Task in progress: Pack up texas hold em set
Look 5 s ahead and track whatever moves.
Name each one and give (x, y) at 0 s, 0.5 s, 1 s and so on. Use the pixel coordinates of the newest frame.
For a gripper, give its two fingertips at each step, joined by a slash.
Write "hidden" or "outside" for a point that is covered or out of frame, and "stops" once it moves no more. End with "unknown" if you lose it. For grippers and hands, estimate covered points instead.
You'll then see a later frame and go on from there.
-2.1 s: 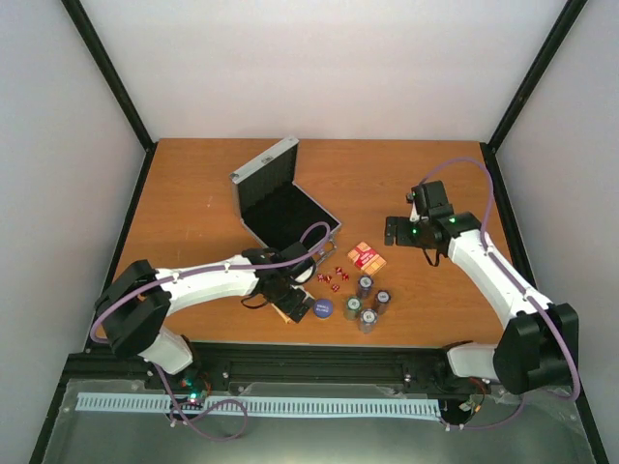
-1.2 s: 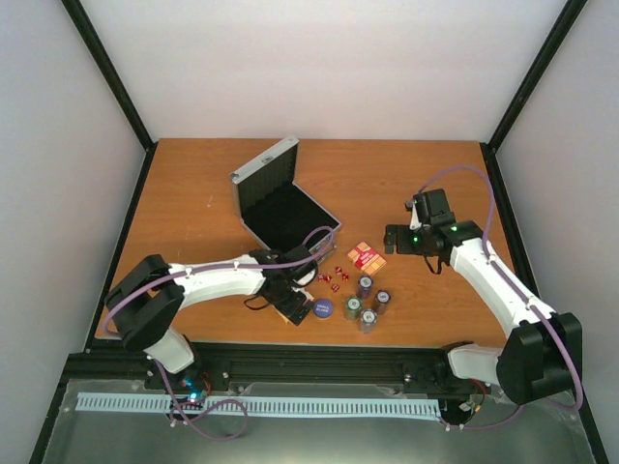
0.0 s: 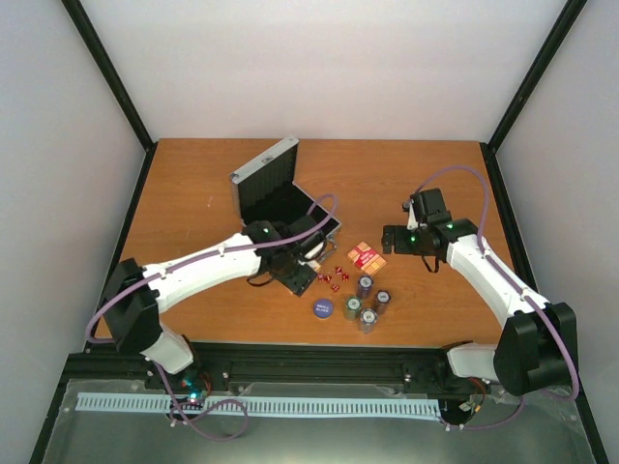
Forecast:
pink and yellow card deck: (304, 274) (311, 268) (315, 283) (315, 283) (315, 283) (315, 283) (315, 284) (314, 285) (311, 278) (315, 270) (322, 279)
robot's left gripper: (285, 268)/(306, 286) (273, 212)/(295, 230) (287, 233)/(312, 254) (296, 263)/(325, 278) (294, 278)/(323, 295) (300, 276)/(329, 293) (301, 278)/(328, 296) (305, 279)/(326, 293) (300, 276)/(319, 290) (295, 238)/(315, 257) (296, 239)/(323, 262)

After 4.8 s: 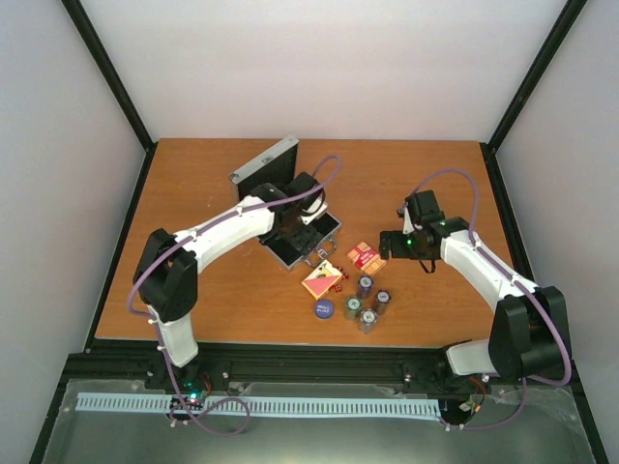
pink and yellow card deck: (322, 279) (322, 279) (322, 279) (321, 279) (317, 277) (309, 255) (295, 229) (288, 214) (287, 210) stops
robot's left gripper: (287, 226)/(312, 248) (302, 268)/(330, 289) (303, 271)/(331, 291) (308, 276)/(331, 293) (312, 282)/(321, 288) (302, 248)/(316, 260) (277, 211)/(292, 223) (276, 210)/(291, 221) (273, 204)/(290, 217) (270, 199)/(293, 216) (275, 174)/(303, 189)

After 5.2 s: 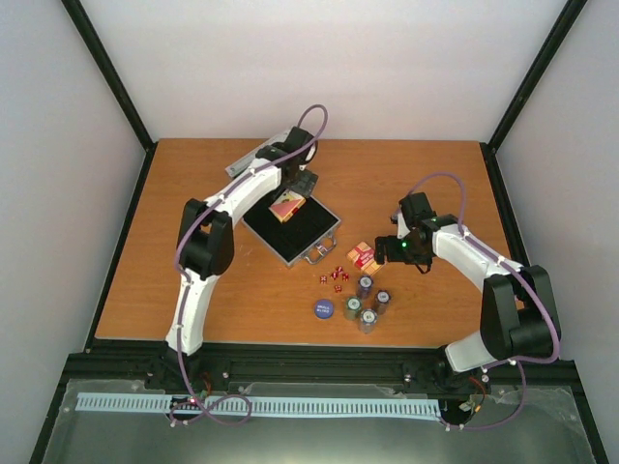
pink and yellow card deck: (287, 206) (283, 209) (279, 213) stops
robot's left gripper: (277, 174)/(306, 187) (277, 185)/(304, 197) (268, 193)/(296, 206) (277, 186)/(306, 199) (279, 204)/(293, 208) (280, 205)/(288, 207) (280, 211)/(287, 213) (272, 208)/(284, 211) (265, 213)/(277, 215) (265, 214)/(278, 216) (269, 206)/(286, 208)

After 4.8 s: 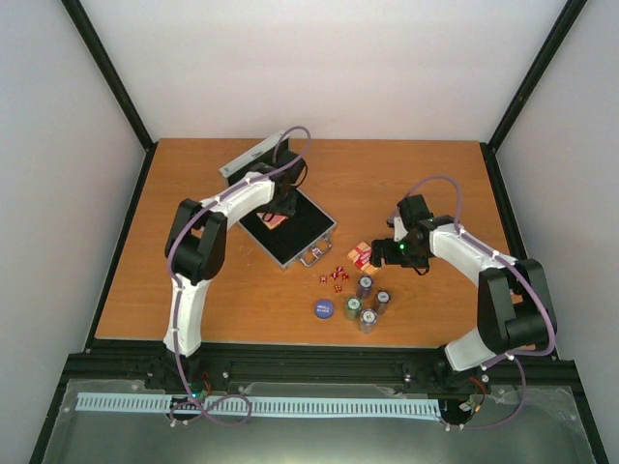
robot's left gripper: (267, 207)/(284, 210) (266, 208)/(283, 210) (258, 219)/(273, 221) (259, 214)/(275, 216) (263, 211)/(278, 213) (261, 210)/(281, 212) (257, 203)/(285, 210) (274, 200)/(301, 217) (287, 198)/(313, 217) (289, 199)/(299, 205) (286, 198)/(286, 198)
robot's right gripper: (370, 261)/(403, 263) (371, 261)/(403, 262) (370, 263)/(401, 265) (369, 263)/(401, 265) (369, 263)/(401, 265) (369, 263)/(401, 265) (369, 263)/(400, 265) (369, 264)/(400, 266) (371, 259)/(403, 261) (376, 233)/(411, 237) (375, 226)/(408, 232)

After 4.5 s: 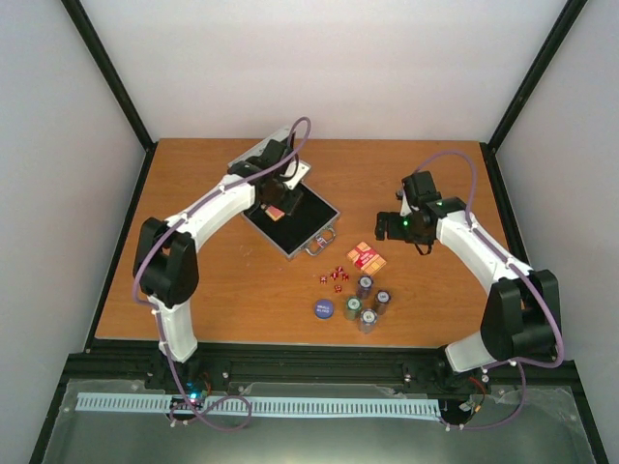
robot's left gripper: (291, 200)/(295, 203) (286, 195)/(286, 195) (281, 194)/(281, 194) (277, 189)/(277, 189) (277, 193)/(277, 193) (270, 185)/(281, 188) (268, 195)/(272, 196) (271, 206)/(275, 207) (268, 204)/(278, 207) (274, 189)/(298, 196) (276, 208)/(304, 221)
robot's right gripper: (376, 232)/(411, 236) (375, 225)/(408, 231) (371, 227)/(403, 232) (368, 228)/(400, 231) (367, 229)/(399, 232) (366, 229)/(397, 232) (366, 233)/(398, 237) (366, 234)/(398, 237) (366, 233)/(398, 237) (367, 233)/(398, 236) (366, 242)/(398, 243)

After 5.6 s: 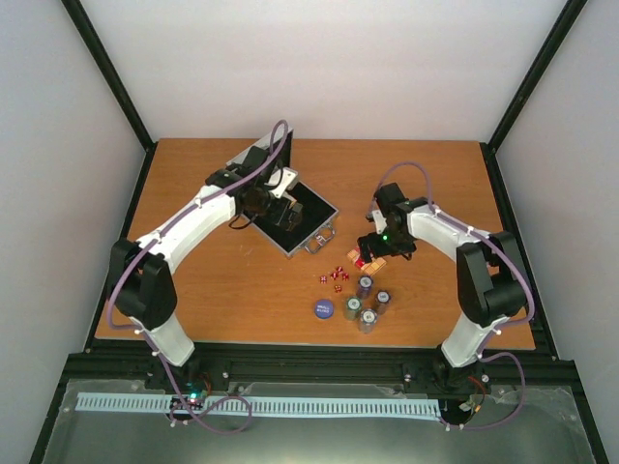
red and yellow card box: (367, 258) (368, 258) (370, 253) (362, 233) (327, 208) (312, 210) (306, 214) (299, 217) stops
robot's left gripper: (272, 207)/(302, 221) (269, 207)/(298, 221) (267, 207)/(297, 221) (264, 207)/(294, 222) (253, 192)/(287, 205) (247, 187)/(282, 200) (245, 192)/(280, 204) (245, 192)/(280, 205) (246, 194)/(281, 207) (256, 195)/(288, 206) (292, 202)/(309, 207)
robot's right gripper: (362, 259)/(393, 252) (355, 264)/(384, 252) (362, 259)/(379, 252) (352, 220)/(372, 215) (315, 197)/(334, 206) (292, 206)/(308, 219) (293, 206)/(308, 221) (293, 205)/(310, 222) (292, 205)/(317, 224) (308, 200)/(338, 214) (359, 198)/(392, 209)

